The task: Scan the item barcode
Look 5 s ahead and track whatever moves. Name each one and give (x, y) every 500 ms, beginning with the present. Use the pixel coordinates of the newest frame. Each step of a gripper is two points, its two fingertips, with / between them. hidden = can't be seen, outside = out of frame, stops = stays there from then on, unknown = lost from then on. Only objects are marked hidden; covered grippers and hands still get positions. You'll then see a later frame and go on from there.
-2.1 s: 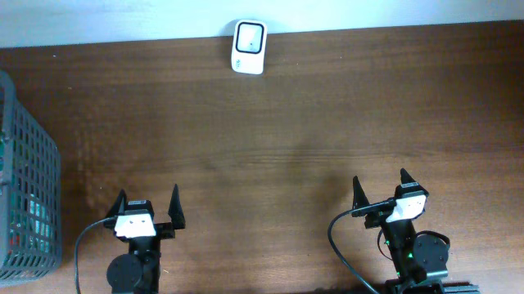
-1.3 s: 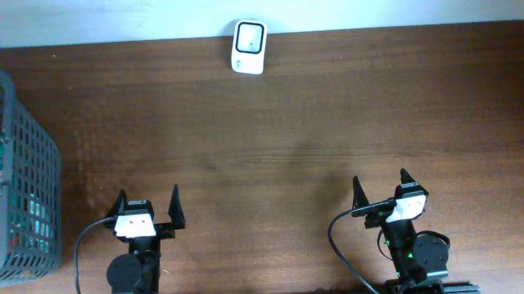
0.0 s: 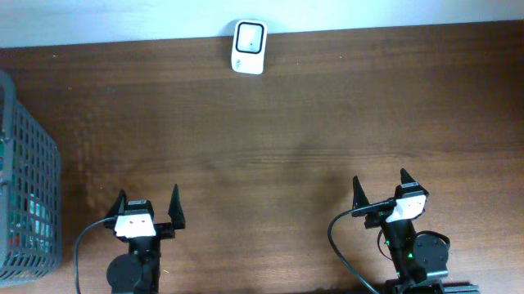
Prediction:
green 3M glove packet: (15, 208) (15, 208) (15, 208) hidden hidden (15, 208) (15, 208) (17, 179) (73, 139) (201, 151) (201, 151)
robot's left gripper: (123, 194)/(169, 189) (123, 194)/(169, 189) (117, 188)/(166, 183) (106, 102)/(160, 101) outside outside outside/(9, 194) outside (139, 59)/(139, 59) (193, 115)/(208, 118) outside/(43, 73)

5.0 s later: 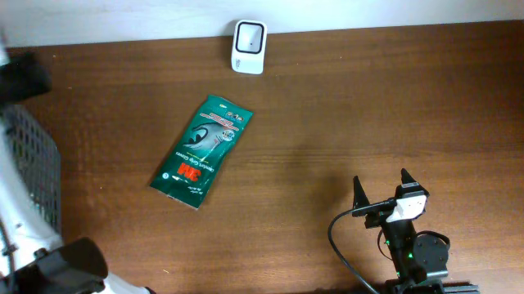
robot's left gripper: outside/(43, 73) outside outside/(3, 135) outside/(11, 146) (4, 183)/(23, 167) outside (126, 55)/(153, 53) (266, 136)/(284, 145) (260, 129)/(286, 142) outside/(19, 75) outside/(6, 195)

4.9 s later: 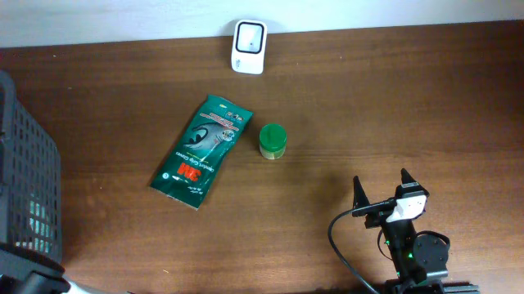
green 3M glove packet: (201, 151) (201, 151) (201, 151) (201, 151) (208, 151) (220, 150) (232, 149) stops
small light teal packet: (37, 222) (37, 222) hidden (129, 109) (140, 117) (159, 130) (178, 144) (182, 146) stops
robot's left gripper: outside (15, 223)/(37, 200) outside (24, 64)/(24, 64) (140, 126)/(140, 126) (196, 154)/(196, 154) (154, 130)/(162, 129) (45, 66)/(78, 51) outside outside outside

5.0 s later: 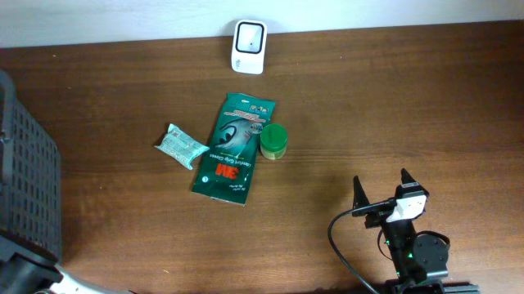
small light teal packet: (182, 146) (182, 146) (182, 146) (188, 147) (202, 147) (211, 148) stops
white tube with tan cap: hidden hidden (116, 132) (140, 140) (164, 143) (178, 144) stops
small orange packet: hidden hidden (22, 259) (22, 259) (22, 259) (22, 259) hidden hidden hidden hidden (37, 97)
robot's left gripper: outside outside (81, 127)/(81, 127) (136, 147)/(136, 147) (187, 149)/(187, 149) (171, 145)/(190, 150) outside outside (6, 264)/(19, 245) outside (23, 63)/(23, 63)

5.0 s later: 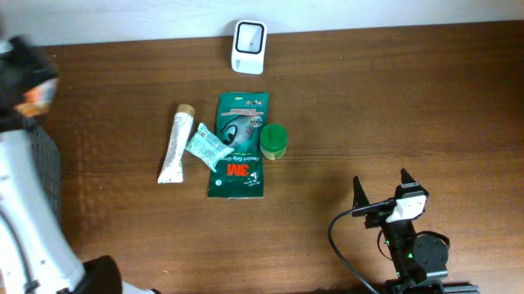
small jar with green lid: (273, 141) (273, 141) (273, 141) (273, 141) (273, 141) (273, 141) (273, 141) (273, 141) (274, 143) (278, 150) (280, 153)
small orange packet: (37, 97) hidden hidden (323, 138) (322, 156) stops
robot's left gripper: (23, 63)/(23, 63) (303, 98)/(303, 98) (311, 102)/(323, 112) (326, 115)/(326, 115) (262, 70)/(288, 82) (125, 52)/(169, 56) stops
robot's right gripper: (357, 179)/(399, 171) (357, 179)/(399, 171) (357, 179)/(399, 171) (357, 179)/(399, 171) (353, 180)/(393, 171) (349, 146)/(389, 138) (322, 114)/(359, 112) (265, 124)/(298, 131) (263, 137)/(285, 138) (271, 156)/(274, 139) (257, 144)/(290, 132)

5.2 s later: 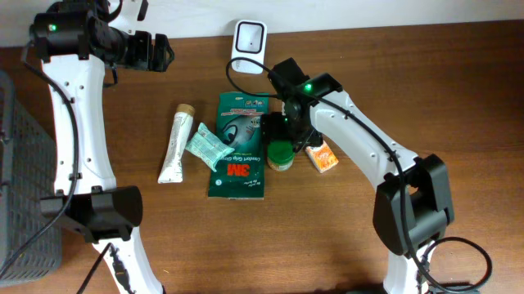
small jar with green lid: (280, 154) (278, 148) (280, 150) (282, 158) (287, 153) (295, 144) (295, 144) (296, 144) (293, 133) (292, 126) (289, 104)
robot's right gripper: (265, 141)/(300, 143) (270, 153)/(292, 149) (283, 167)/(281, 143) (262, 157)/(287, 134) (269, 149)/(295, 151) (273, 125)/(307, 115) (280, 128)/(310, 147) (284, 141)/(300, 152) (280, 136)/(310, 133) (282, 125)/(301, 130) (288, 84)/(294, 102)

